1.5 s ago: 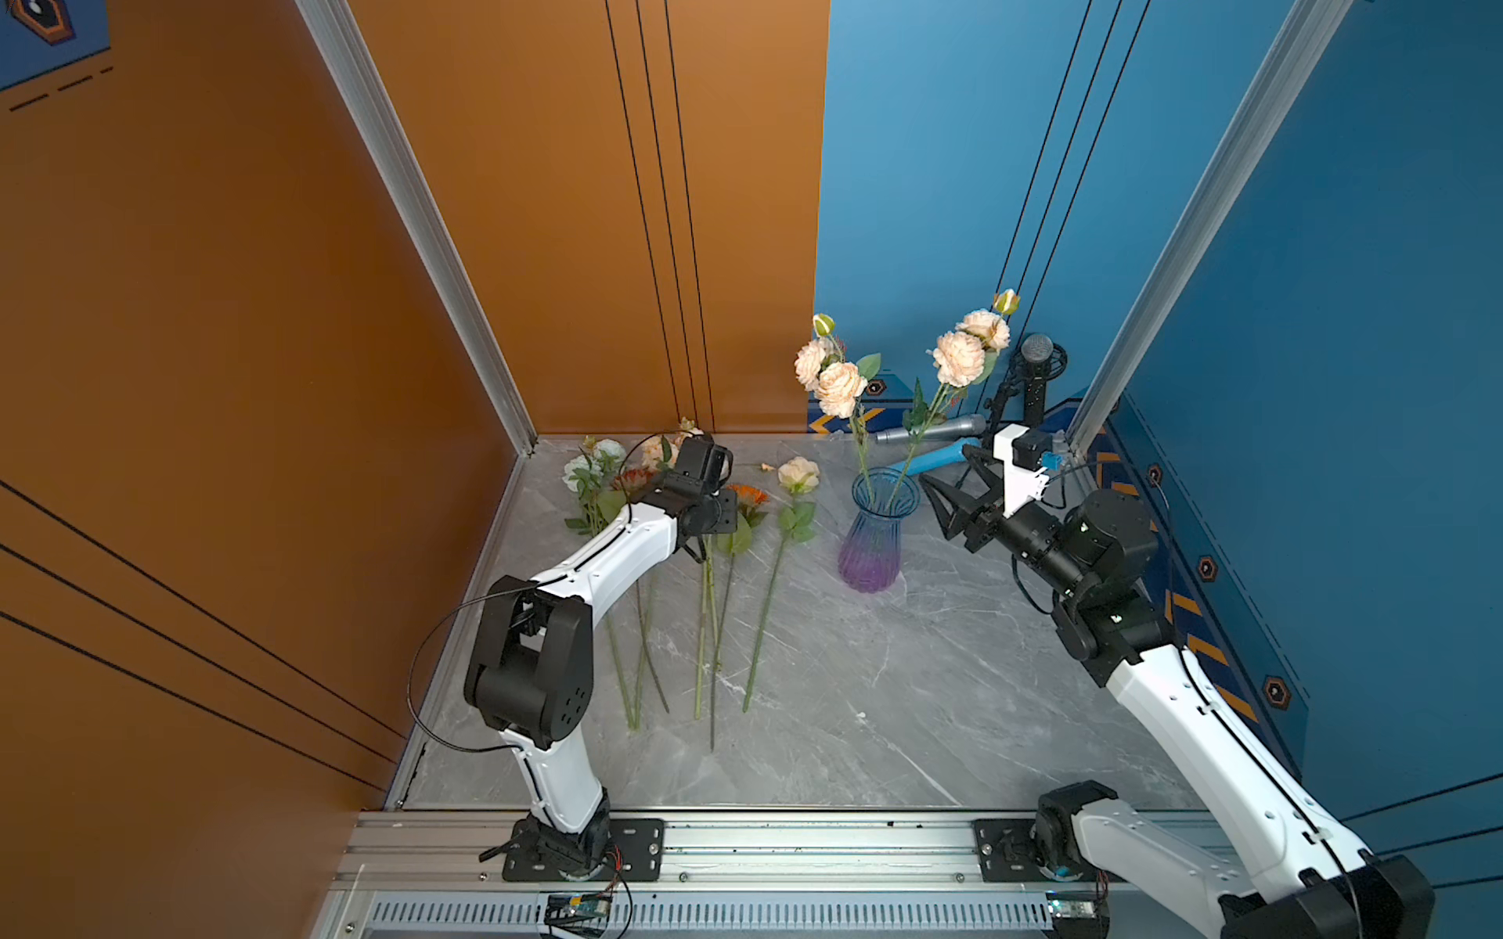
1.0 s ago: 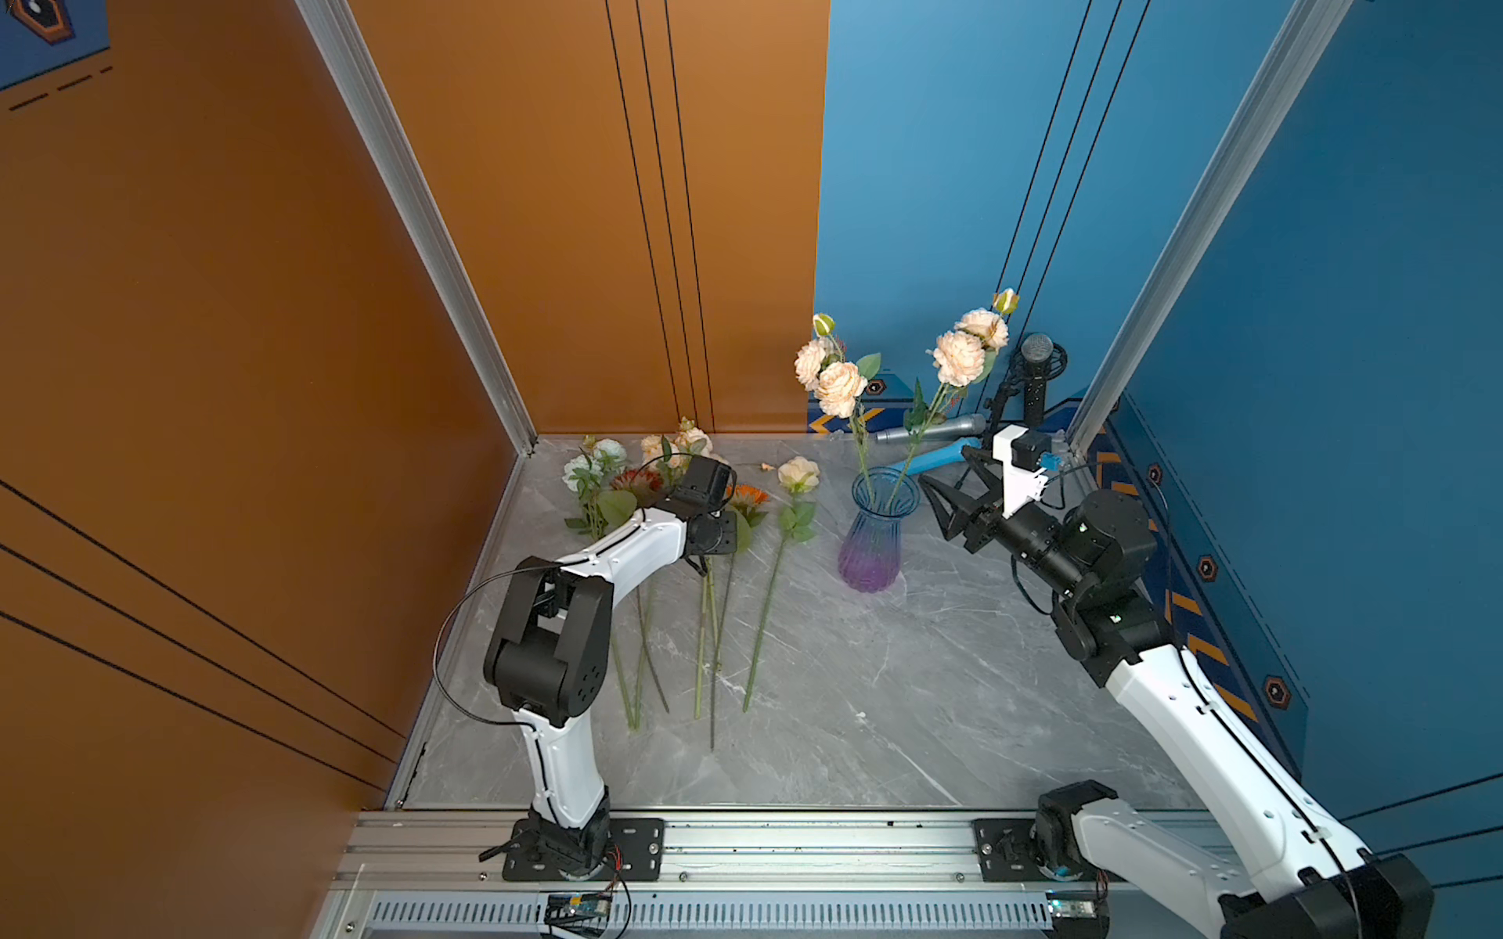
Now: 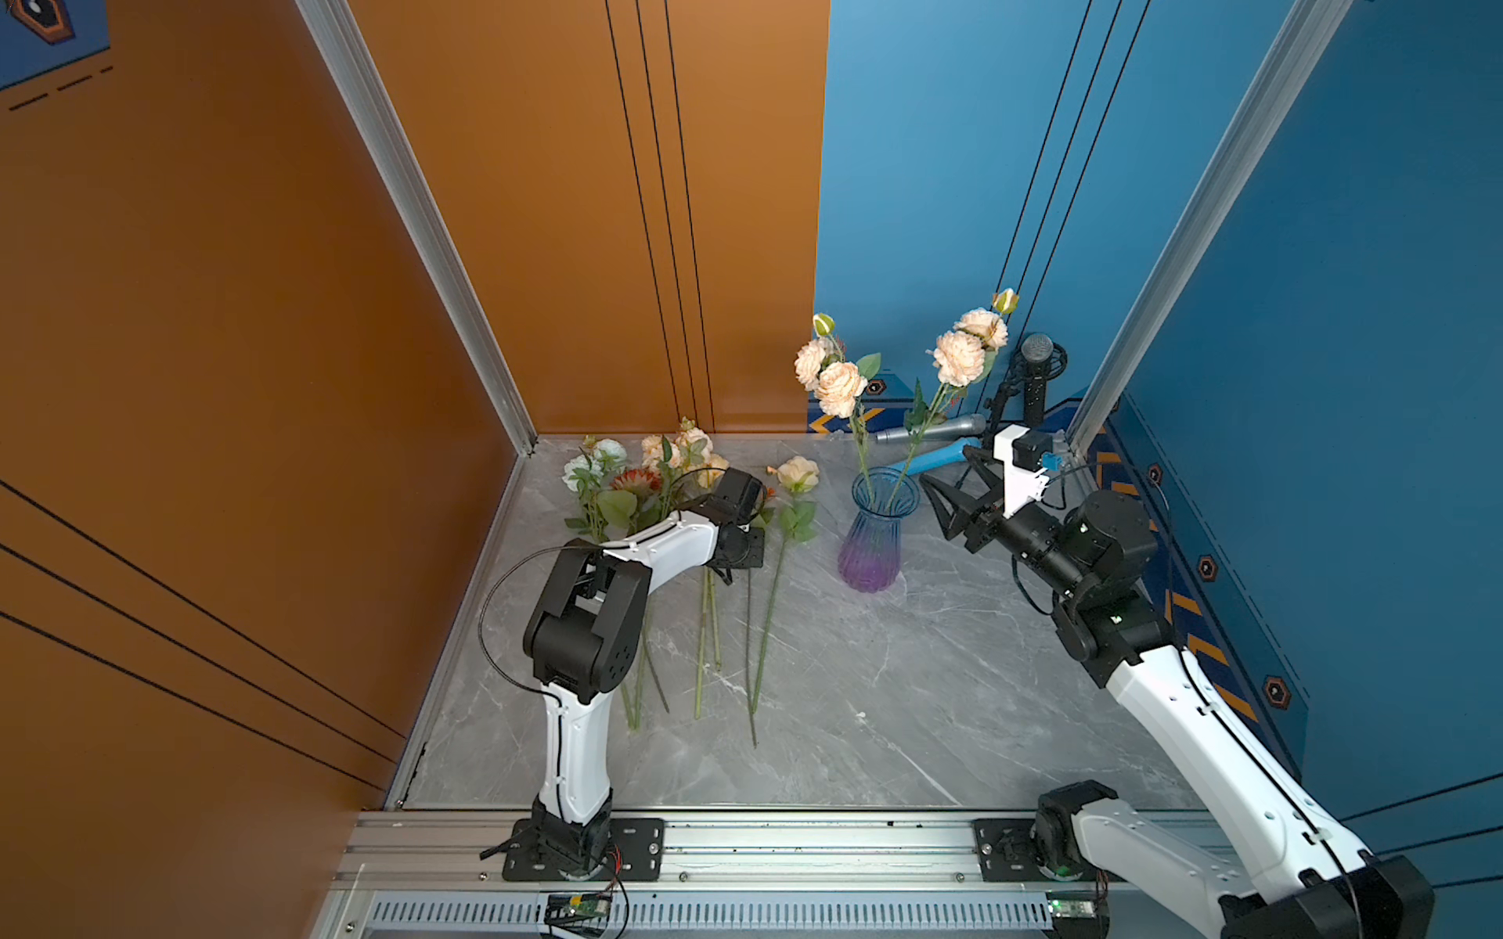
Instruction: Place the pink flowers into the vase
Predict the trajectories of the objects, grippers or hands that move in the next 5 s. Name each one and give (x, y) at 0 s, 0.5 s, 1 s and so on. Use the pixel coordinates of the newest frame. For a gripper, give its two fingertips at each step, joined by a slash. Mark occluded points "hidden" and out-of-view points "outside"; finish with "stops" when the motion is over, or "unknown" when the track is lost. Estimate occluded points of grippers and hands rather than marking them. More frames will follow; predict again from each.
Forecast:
pink rose spray with long stem: (665, 535) (665, 535) (665, 535) (665, 535) (665, 535) (665, 535) (666, 532) (667, 494) (671, 457) (686, 423) (725, 396)
robot's left gripper: (741, 554)/(746, 554) (701, 534)/(708, 534) (683, 539)/(699, 537) (664, 544)/(689, 542) (655, 551)/(680, 549) (655, 550)/(676, 548) (664, 549)/(668, 548) (671, 519)/(675, 519) (672, 493)/(676, 493) (685, 479)/(689, 479) (726, 474)/(729, 475)
robot's right gripper: (923, 476)/(964, 450) (924, 477)/(965, 450) (924, 477)/(965, 451) (924, 477)/(965, 451) (924, 477)/(965, 451) (924, 477)/(965, 451) (924, 477)/(965, 451) (924, 477)/(965, 451) (922, 477)/(963, 451) (896, 488)/(929, 461) (847, 480)/(861, 448)

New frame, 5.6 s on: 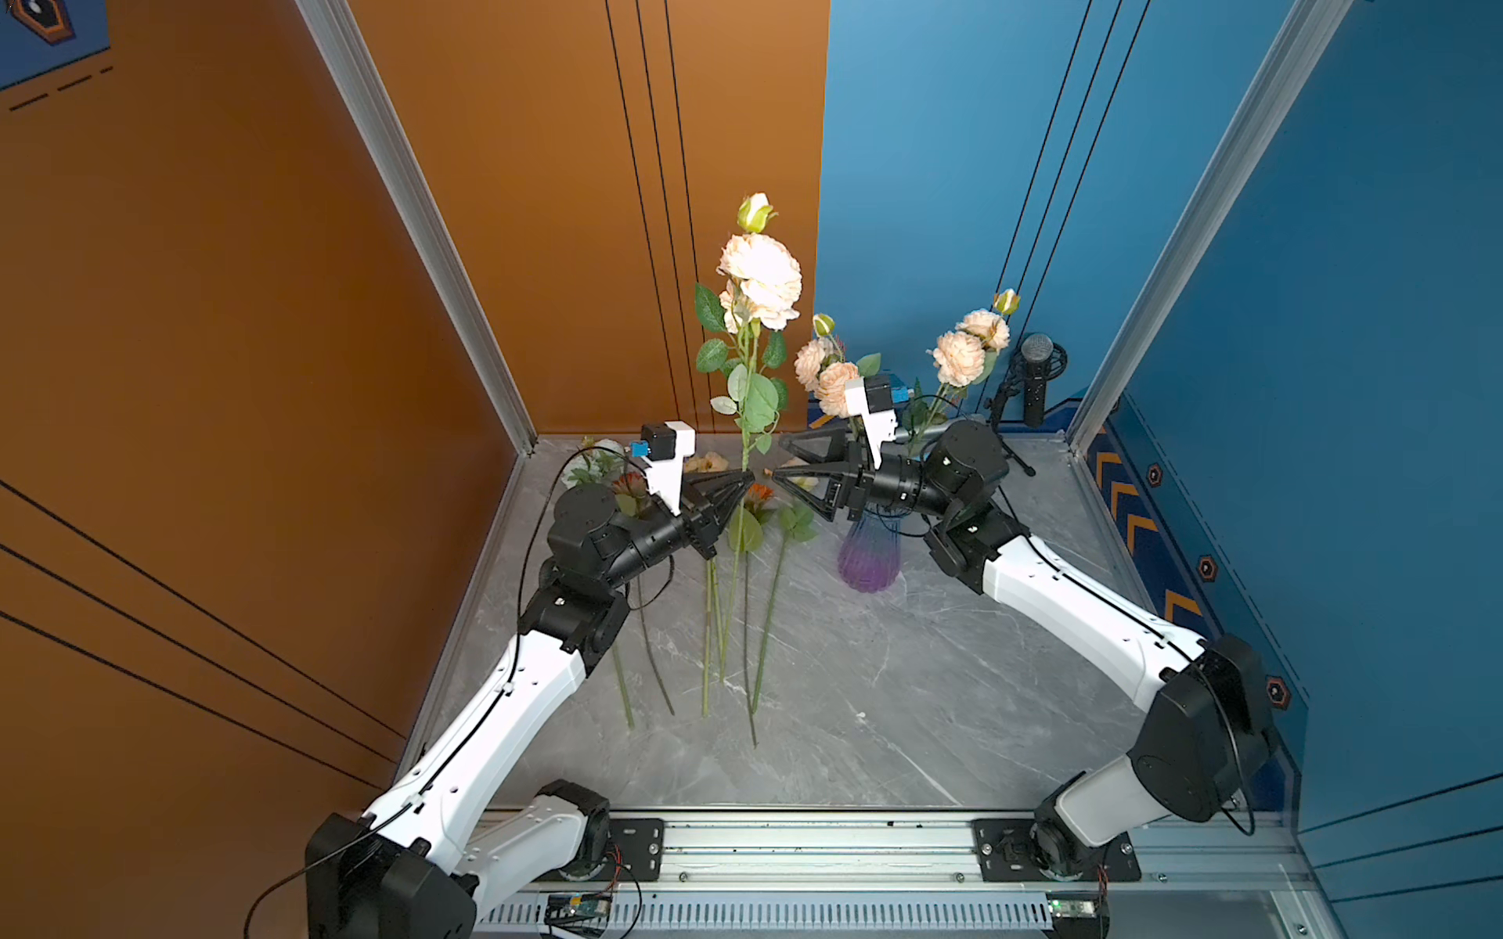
pink rose spray with long stem: (747, 376) (770, 380) (775, 380) (784, 382) (808, 368) (897, 311) (1000, 268) (1067, 238) (1062, 239) (1015, 264) (984, 286)
robot's left gripper: (750, 475)/(753, 477) (766, 485)/(768, 487) (767, 485)/(771, 489) (756, 478)/(776, 494) (751, 477)/(779, 493) (717, 508)/(756, 518) (701, 525)/(742, 533) stops
robot's right gripper: (774, 473)/(780, 441) (747, 473)/(749, 443) (742, 466)/(743, 460) (746, 465)/(747, 462) (769, 456)/(771, 452) (870, 401)/(874, 396) (950, 364)/(955, 360) (998, 331)/(1004, 327) (982, 339)/(988, 335) (955, 365)/(960, 361) (933, 381)/(938, 378)

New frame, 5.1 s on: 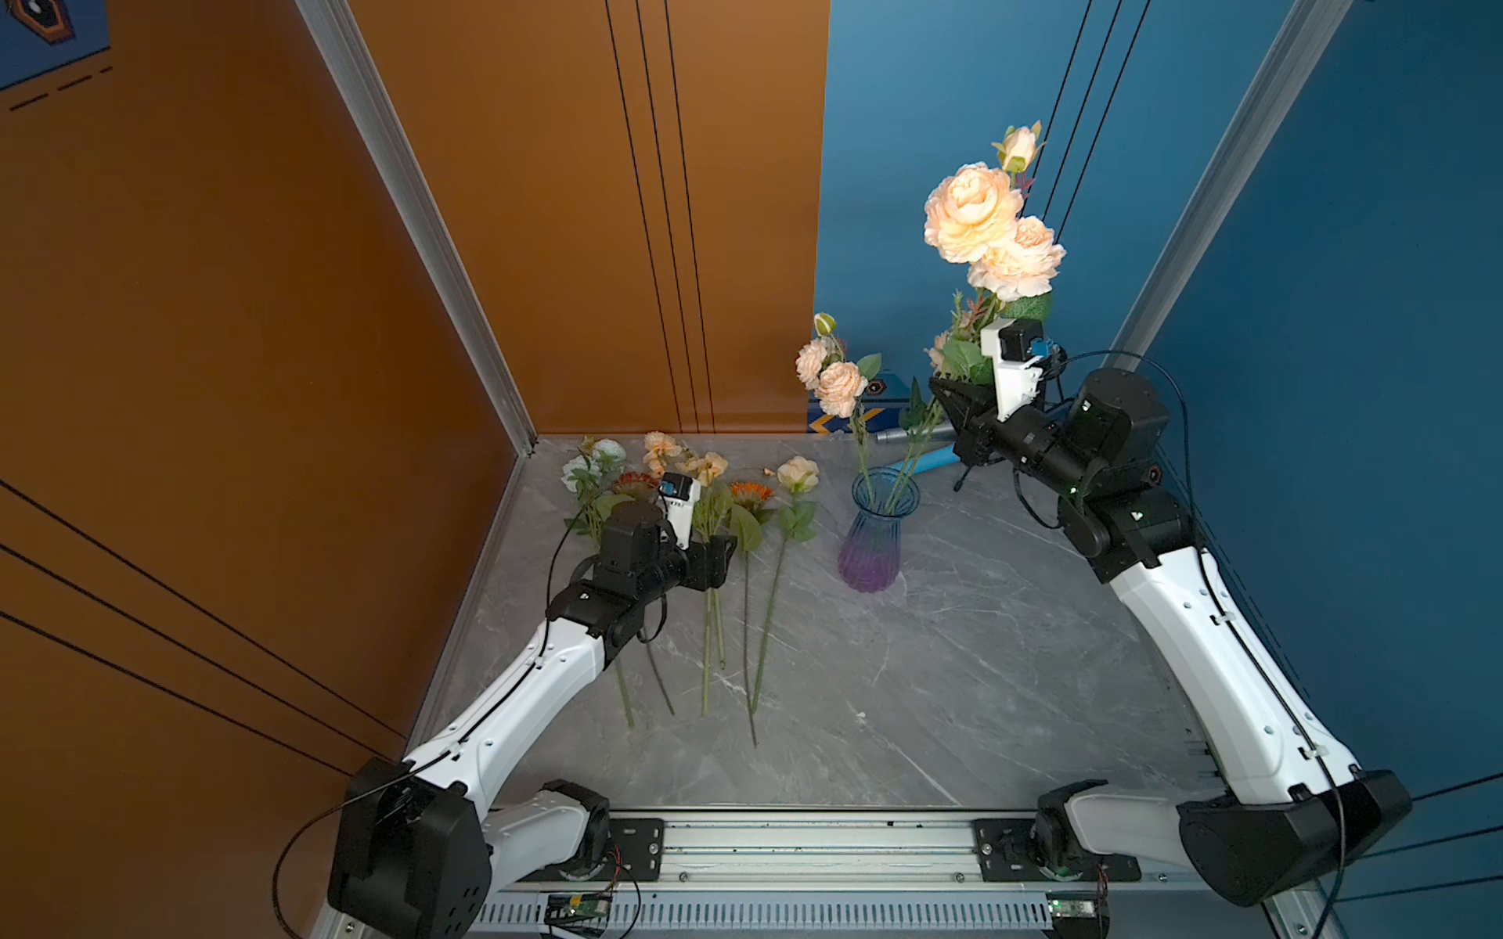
pink rose spray with long stem: (979, 289) (954, 308) (904, 343) (908, 375) (928, 368) (934, 360) (902, 345) (934, 347) (944, 347) stops
robot's left gripper: (693, 532)/(735, 542) (692, 535)/(735, 545) (692, 535)/(735, 545) (692, 535)/(735, 545) (692, 535)/(735, 546) (690, 536)/(733, 546) (689, 537)/(732, 547) (689, 537)/(732, 547) (693, 535)/(736, 545) (707, 500)/(750, 506) (678, 516)/(719, 515)
robot's right gripper: (932, 381)/(937, 378) (915, 390)/(919, 386) (885, 421)/(889, 418) (890, 440)/(899, 435) (886, 438)/(899, 431) (876, 428)/(908, 412) (870, 419)/(903, 402) (877, 423)/(912, 402) (934, 411)/(979, 386) (942, 457)/(986, 431) (929, 468)/(971, 443)

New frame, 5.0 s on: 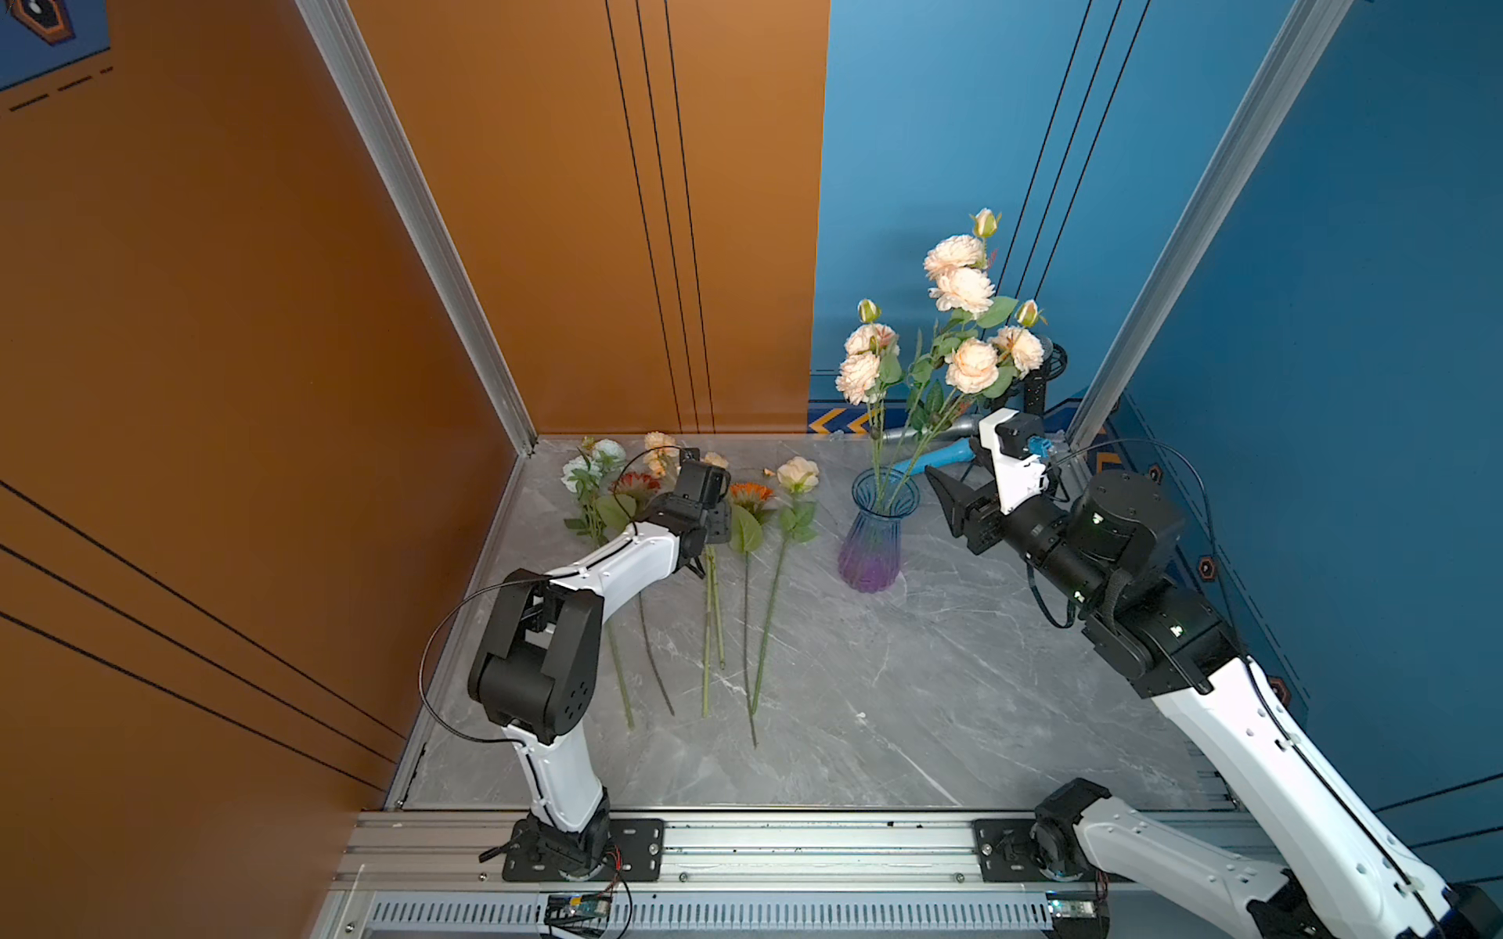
robot's left gripper: (674, 516)/(715, 515) (611, 562)/(652, 551) (603, 557)/(642, 544) (620, 561)/(642, 555) (634, 554)/(643, 552) (637, 536)/(642, 535) (651, 518)/(657, 518) (638, 523)/(648, 523) (640, 536)/(692, 541) (624, 551)/(682, 555) (547, 591)/(609, 580)
robot's right gripper: (927, 469)/(969, 444) (898, 502)/(941, 471) (879, 570)/(919, 515) (889, 601)/(925, 542) (892, 608)/(928, 548) (892, 608)/(929, 549) (891, 609)/(928, 551) (891, 610)/(928, 552) (883, 601)/(921, 549) (942, 558)/(991, 551) (980, 581)/(1038, 590)

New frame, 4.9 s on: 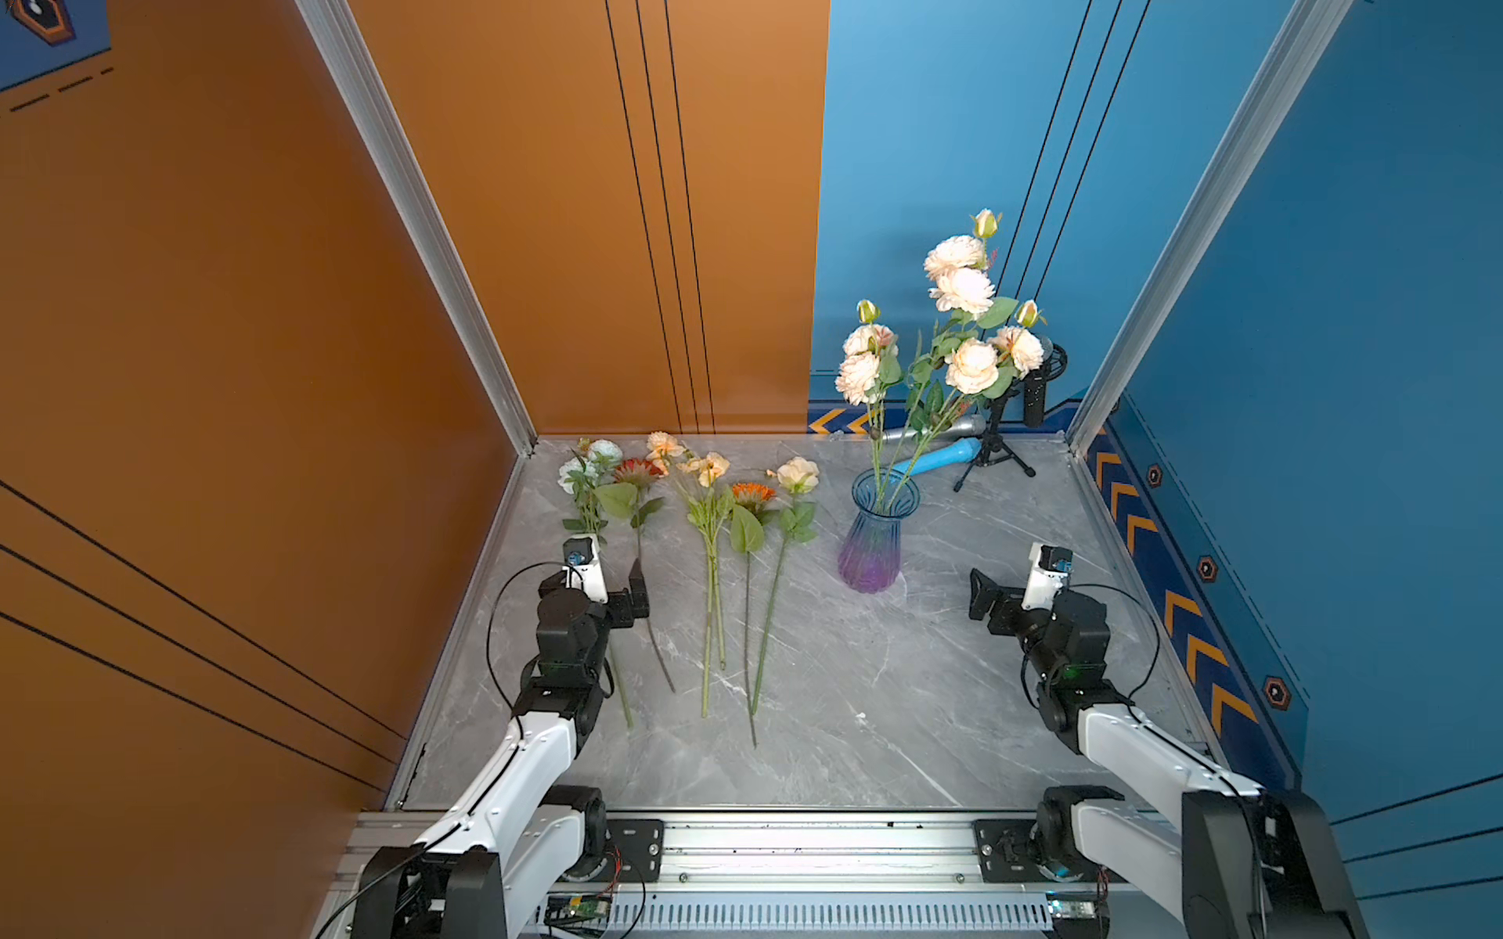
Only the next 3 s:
robot's left gripper: (574, 567)/(636, 563) (542, 607)/(604, 594) (565, 583)/(625, 579) (572, 575)/(630, 573) (568, 570)/(627, 566) (568, 567)/(627, 563) (587, 566)/(645, 566)

